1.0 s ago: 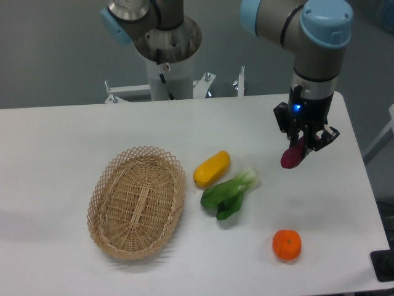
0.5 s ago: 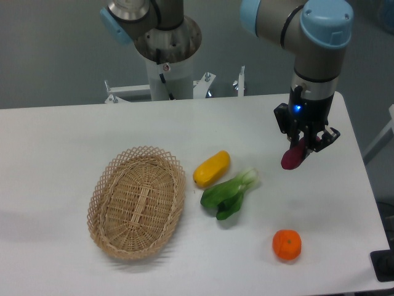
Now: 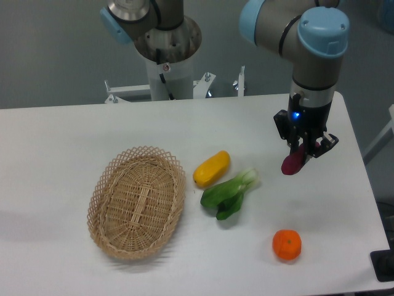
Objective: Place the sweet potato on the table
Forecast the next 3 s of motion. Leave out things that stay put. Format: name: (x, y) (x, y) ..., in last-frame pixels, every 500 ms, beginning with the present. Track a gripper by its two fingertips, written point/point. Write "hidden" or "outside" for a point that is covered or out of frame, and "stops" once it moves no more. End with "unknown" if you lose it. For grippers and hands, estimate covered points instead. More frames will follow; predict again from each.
purple sweet potato: (299, 159) (302, 174) (299, 194) (293, 194) stops
gripper: (298, 160)/(293, 157) (303, 174)/(298, 172) (302, 196)/(297, 193) (292, 200)/(288, 197) (292, 194)/(288, 191) (304, 198)/(278, 181) (309, 194)/(281, 177)

